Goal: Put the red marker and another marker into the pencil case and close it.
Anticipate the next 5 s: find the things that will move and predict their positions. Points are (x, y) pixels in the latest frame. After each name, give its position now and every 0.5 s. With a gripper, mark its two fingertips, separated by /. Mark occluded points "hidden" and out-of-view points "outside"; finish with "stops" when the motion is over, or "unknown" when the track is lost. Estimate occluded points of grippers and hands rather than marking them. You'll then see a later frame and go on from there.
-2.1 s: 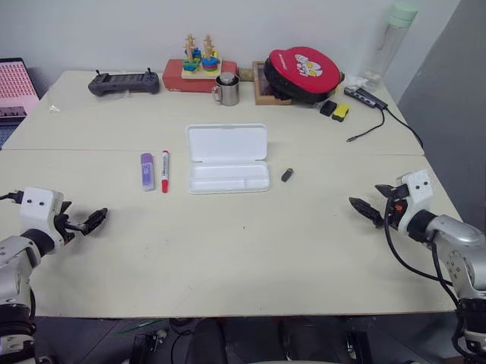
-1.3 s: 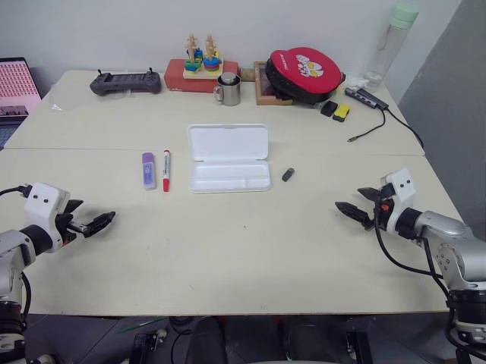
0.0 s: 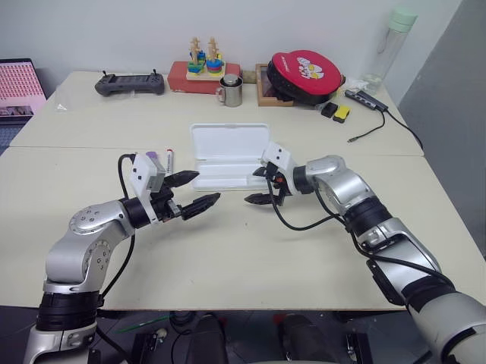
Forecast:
white plastic pencil case: (229, 158) (233, 158) (229, 174) (222, 193) (226, 192) (229, 191) stops
red and white marker: (167, 171) (167, 171) (167, 171) (167, 171) (170, 169) (173, 168) (173, 168) (174, 167) (174, 164) (175, 161) (184, 112)
left gripper: (200, 173)/(221, 193) (191, 163)/(213, 181) (174, 165)/(199, 179) (153, 168)/(181, 177) (144, 161)/(175, 165) (143, 149)/(175, 149) (156, 167)/(186, 168) (164, 167)/(186, 170) (168, 164)/(183, 166) (172, 161)/(180, 162) (182, 111)/(190, 115)
right gripper: (252, 174)/(245, 199) (251, 184)/(248, 196) (249, 201)/(247, 208) (247, 221)/(245, 227) (245, 177)/(239, 196) (245, 126)/(230, 158) (249, 118)/(232, 150) (251, 114)/(233, 146) (253, 112)/(234, 145) (254, 110)/(236, 143) (277, 104)/(258, 140)

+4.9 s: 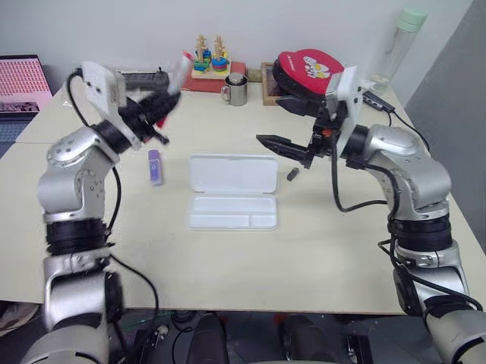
red and white marker: (174, 89) (226, 202) (230, 200) (228, 200) (229, 200) (232, 200) (232, 200) (232, 200) (231, 201) (226, 202) (226, 202)
purple highlighter: (156, 167) (156, 167) (156, 167) hidden hidden (159, 166) (159, 166) (161, 152) (185, 118) (237, 188) (219, 214)
left gripper: (172, 89)/(181, 93) (225, 198)/(226, 207) (231, 195)/(232, 204) (232, 165)/(240, 190) (174, 130)/(197, 145) (113, 135)/(149, 130) (144, 170)/(170, 169) (155, 158)/(167, 159) (179, 127)/(191, 129) (229, 183)/(235, 199) (213, 202)/(214, 221)
right gripper: (276, 101)/(256, 136) (285, 118)/(268, 155) (274, 159)/(262, 196) (271, 154)/(258, 191) (266, 132)/(250, 167) (258, 113)/(238, 145) (252, 112)/(233, 146) (257, 109)/(238, 143) (274, 103)/(255, 137) (288, 121)/(272, 158) (281, 144)/(267, 180)

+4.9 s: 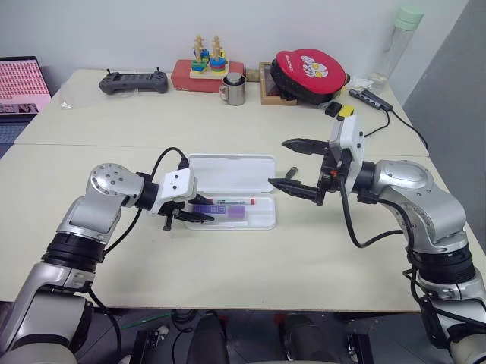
small dark gray eraser: (291, 174) (291, 174) (291, 174) (291, 174) hidden hidden (284, 141) (263, 197) (257, 213) (256, 216) (256, 218)
left gripper: (212, 202)/(214, 219) (216, 202)/(215, 227) (235, 145)/(248, 173) (240, 135)/(256, 162) (245, 133)/(262, 160) (249, 133)/(266, 160) (230, 150)/(243, 178) (210, 174)/(219, 204) (198, 171)/(210, 199) (188, 160)/(205, 187) (179, 161)/(200, 184)
right gripper: (282, 143)/(267, 180) (279, 146)/(266, 183) (317, 149)/(294, 161) (297, 160)/(282, 174) (304, 163)/(294, 173) (317, 165)/(311, 169) (295, 146)/(291, 151) (263, 194)/(260, 200) (261, 178)/(257, 182) (266, 141)/(262, 144) (262, 136)/(258, 139)

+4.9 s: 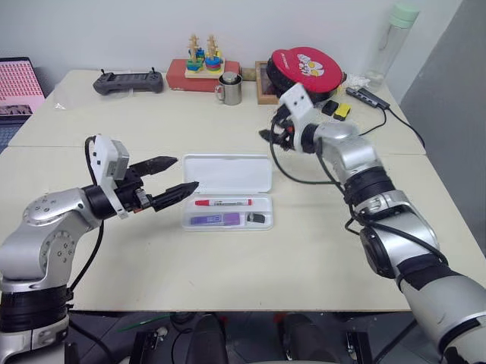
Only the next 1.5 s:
white plastic pencil case: (229, 193) (228, 201) (227, 208) (227, 212)
left gripper: (178, 159)/(199, 183) (184, 166)/(203, 191) (190, 173)/(208, 200) (195, 177)/(212, 204)
right gripper: (263, 130)/(259, 133) (258, 163)/(255, 166) (253, 195)/(251, 199) (251, 209)/(249, 212)

